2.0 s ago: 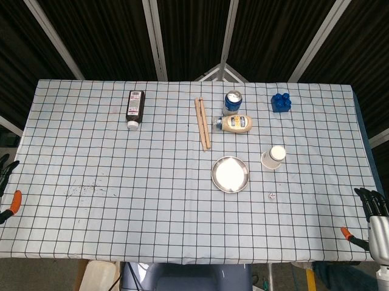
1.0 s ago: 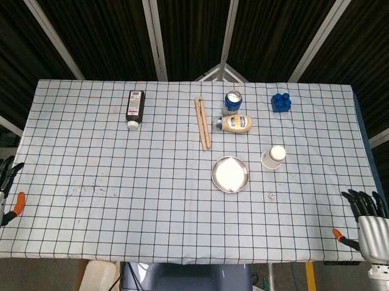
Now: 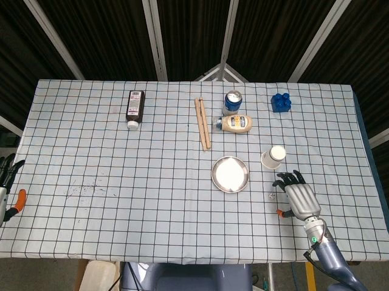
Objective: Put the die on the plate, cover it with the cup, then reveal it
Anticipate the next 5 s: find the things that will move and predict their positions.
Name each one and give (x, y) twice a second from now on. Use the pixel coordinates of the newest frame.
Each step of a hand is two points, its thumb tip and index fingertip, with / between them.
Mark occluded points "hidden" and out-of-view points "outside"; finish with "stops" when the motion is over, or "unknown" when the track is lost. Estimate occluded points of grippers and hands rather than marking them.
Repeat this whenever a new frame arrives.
left robot hand: (22, 190)/(24, 161) (24, 189)/(26, 160) (26, 189)/(29, 161) stops
right robot hand: (277, 211)/(273, 185) (273, 210)/(269, 186) (273, 208)/(269, 188) (271, 205)/(269, 189) (271, 202)/(270, 190) (273, 200)/(272, 190) (273, 199)/(273, 191) (272, 199)/(272, 191) (271, 199)/(272, 192) (273, 198)/(274, 192) (269, 196)/(270, 189)

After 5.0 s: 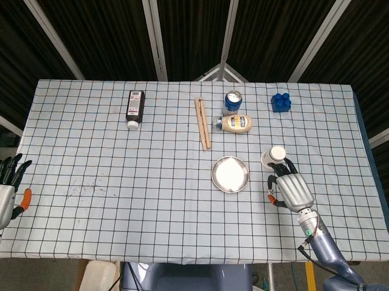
small white die: (270, 192) (248, 182) (234, 175) (228, 177) (229, 175) (231, 173) stops
right robot hand: (269, 196)/(270, 189) (247, 186)/(247, 179) (234, 178)/(232, 172) (228, 180)/(226, 174) (229, 178)/(227, 172) (232, 178)/(229, 170) (234, 180)/(225, 159) (255, 161)/(248, 132) (273, 161)/(268, 131) (274, 163)/(270, 134) (277, 163)/(274, 140)

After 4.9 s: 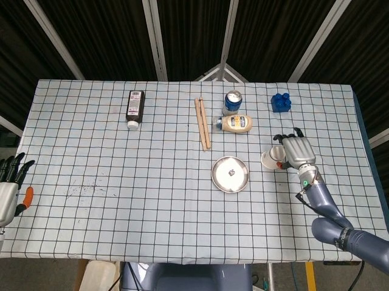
white paper cup: (273, 158) (273, 158) (274, 159) (275, 159) (266, 160) (245, 167) (237, 170) (233, 170) (232, 169) (227, 167) (235, 169)
right robot hand: (278, 163)/(274, 139) (276, 163)/(274, 145) (275, 162)/(274, 147) (276, 163)/(275, 147) (268, 165)/(266, 148) (247, 172)/(243, 156) (238, 175)/(233, 159) (234, 175)/(229, 159) (233, 173)/(228, 158) (229, 172)/(224, 156) (236, 174)/(232, 159)

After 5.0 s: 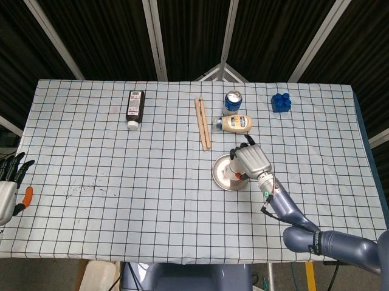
white paper cup: (235, 169) (231, 176) (225, 176) (230, 169) (234, 177) (221, 180) (222, 175) (228, 176) (218, 182) (233, 178) (226, 187)
round metal plate: (231, 173) (229, 177) (224, 178) (225, 174) (231, 175) (224, 181) (222, 178) (224, 179) (220, 184) (229, 180) (230, 185)
right robot hand: (236, 174)/(232, 159) (233, 181)/(228, 166) (225, 181)/(220, 165) (231, 175)/(226, 159) (236, 183)/(230, 167) (222, 185)/(217, 171) (223, 180)/(218, 165) (229, 182)/(224, 166) (219, 188)/(213, 173) (234, 184)/(229, 169) (227, 194)/(221, 179)

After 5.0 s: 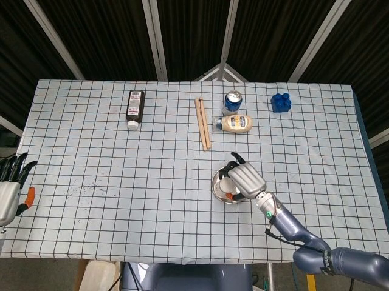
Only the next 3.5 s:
white paper cup: (226, 187) (216, 176) (226, 181) (219, 183) (224, 170) (253, 152) (274, 153) (276, 153)
round metal plate: (230, 185) (216, 185) (222, 183) (222, 185) stops
right robot hand: (227, 194)/(221, 179) (217, 181)/(211, 167) (228, 186)/(223, 171) (221, 189)/(216, 173) (226, 176)/(221, 160) (253, 157)/(250, 142) (272, 158)/(270, 142) (275, 162)/(270, 130)

